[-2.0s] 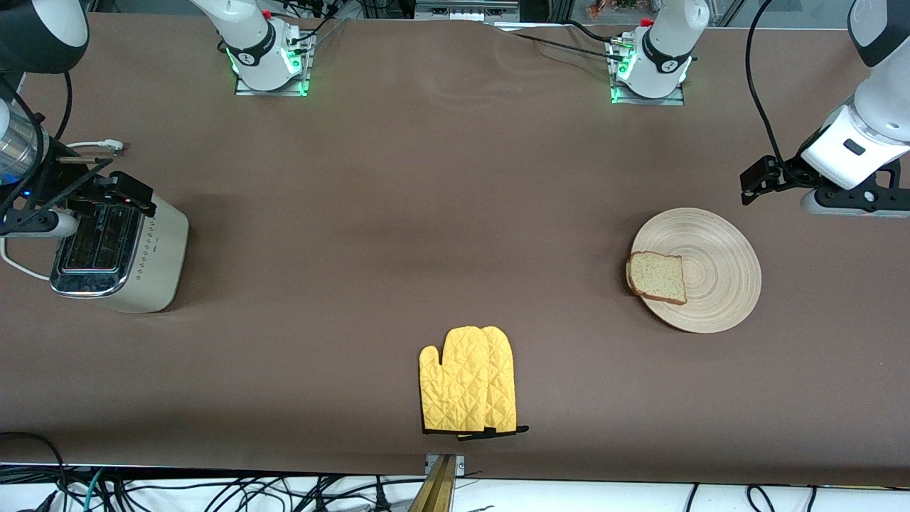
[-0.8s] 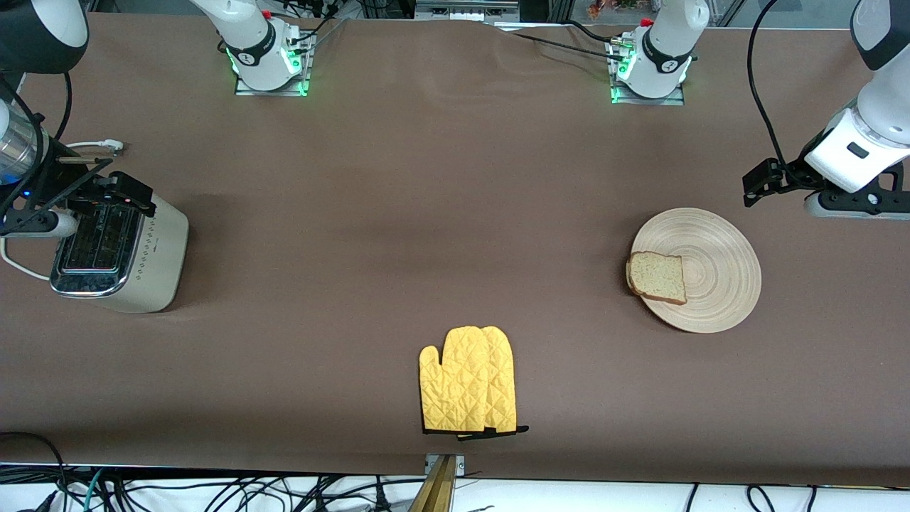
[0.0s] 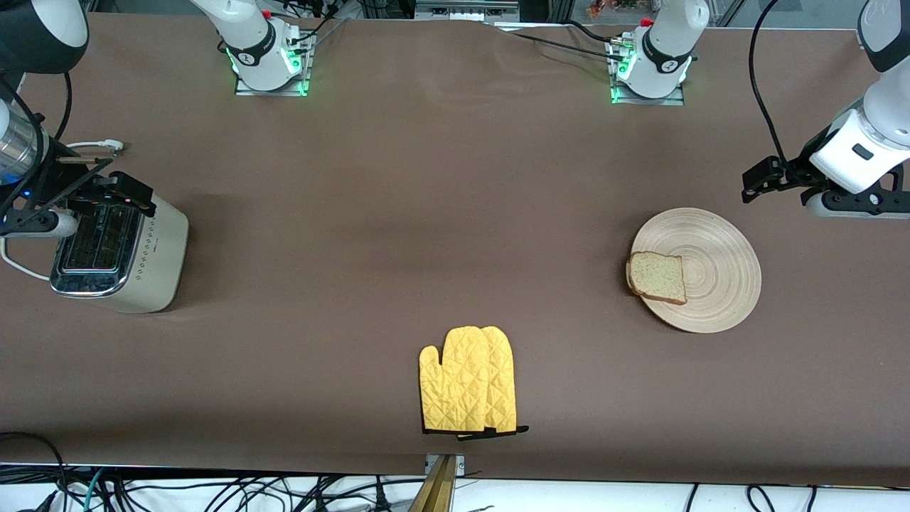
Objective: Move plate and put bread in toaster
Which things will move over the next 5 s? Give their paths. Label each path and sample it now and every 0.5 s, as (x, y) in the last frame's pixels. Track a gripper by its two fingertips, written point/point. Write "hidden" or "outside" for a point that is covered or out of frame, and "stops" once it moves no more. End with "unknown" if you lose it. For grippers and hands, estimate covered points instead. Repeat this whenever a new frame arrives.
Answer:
round wooden plate: (695, 270) (695, 270) (695, 270) (695, 270) (695, 270) (695, 270) (695, 270) (695, 270) (669, 265) (588, 250) (487, 256)
slice of bread: (657, 277) (657, 277) (657, 277) (657, 277) (657, 277) (657, 277) (657, 277) (657, 277) (629, 277) (546, 253) (447, 257)
robot's left gripper: (746, 197)/(800, 199) (745, 197)/(799, 199) (745, 197)/(799, 199) (746, 198)/(799, 199) (765, 211)/(812, 209) (792, 228)/(819, 233) (778, 246)/(788, 251) (740, 267)/(744, 269) (720, 255)/(721, 256) (643, 254)/(644, 255) (538, 259)/(539, 261)
robot's right gripper: (94, 212)/(150, 212) (94, 212)/(150, 212) (94, 212)/(150, 212) (94, 212)/(150, 212) (94, 212)/(149, 212) (93, 212)/(149, 212) (93, 212)/(149, 212) (94, 212)/(149, 212) (94, 212)/(149, 212) (94, 212)/(150, 212) (112, 220)/(165, 219)

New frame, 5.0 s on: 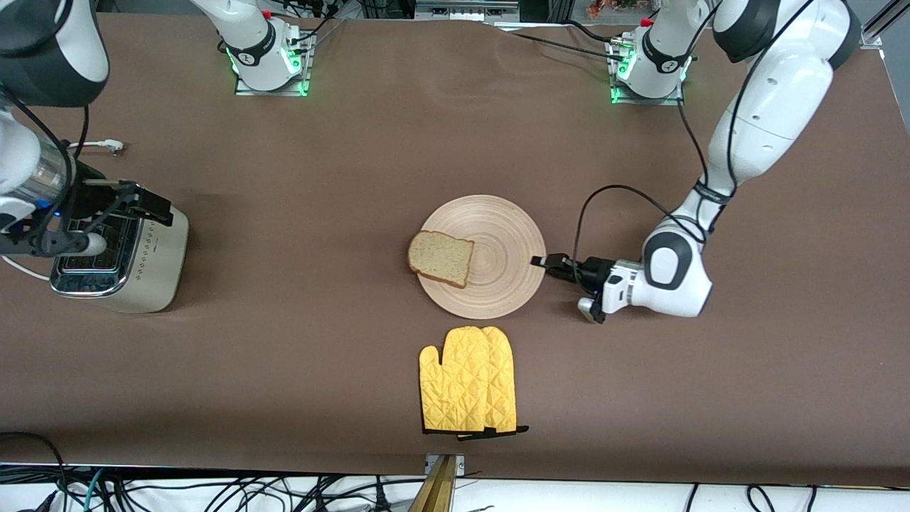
round wooden plate: (481, 256) (475, 256) (471, 256) (471, 256) (471, 256) (472, 257) (474, 259) (473, 264) (466, 265) (459, 266) (453, 266)
slice of bread: (441, 257) (436, 257) (432, 257) (432, 257) (432, 257) (433, 257) (435, 258) (435, 261) (427, 261) (418, 265) (412, 265)
robot's left gripper: (534, 259)/(535, 261) (531, 261)/(537, 267) (617, 254)/(644, 275) (720, 229)/(771, 250) (766, 213)/(826, 225) (755, 202)/(811, 210) (751, 189)/(805, 195) (751, 184)/(806, 190) (755, 184)/(809, 190) (760, 185)/(817, 190) (760, 185)/(817, 190)
robot's right gripper: (114, 221)/(167, 220) (195, 233)/(237, 229) (300, 250)/(331, 248) (360, 257)/(391, 256) (389, 258)/(419, 258) (403, 257)/(416, 257) (408, 258)/(415, 258) (407, 259)/(412, 259) (401, 260)/(406, 260) (393, 265)/(397, 264) (385, 267)/(391, 267)

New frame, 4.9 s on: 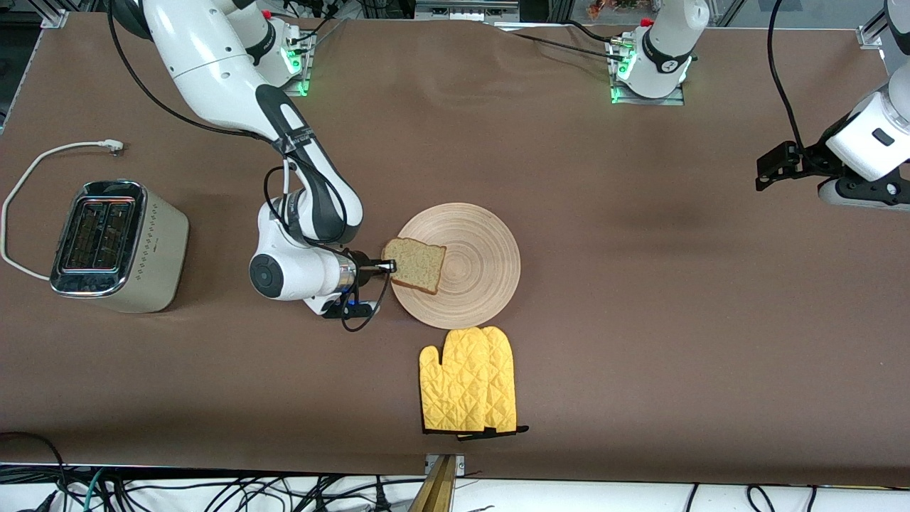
slice of bread: (414, 265) (404, 266) (397, 264) (345, 261) (248, 252) (118, 220) (74, 219) (91, 234) (105, 237) stops
robot's right gripper: (388, 267)/(393, 266) (379, 269)/(385, 269) (375, 268)/(381, 267) (351, 264)/(357, 264) (218, 249)/(225, 248) (81, 214)/(90, 214) (40, 219)/(49, 219) (63, 234)/(71, 235) (84, 247)/(106, 249) (60, 257)/(108, 258) (111, 262)/(160, 254)

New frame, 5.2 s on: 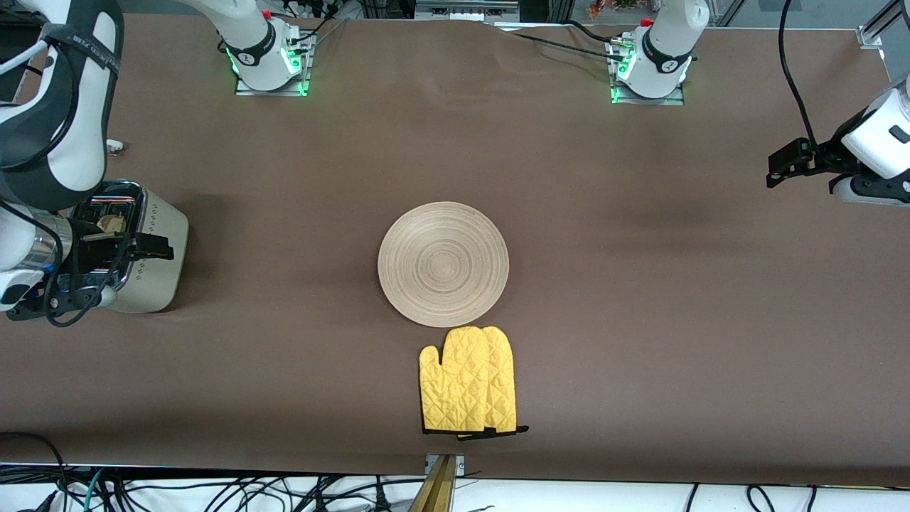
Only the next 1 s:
robot's right gripper: (121, 262)/(170, 253) (107, 253)/(164, 253) (119, 201)/(174, 204)

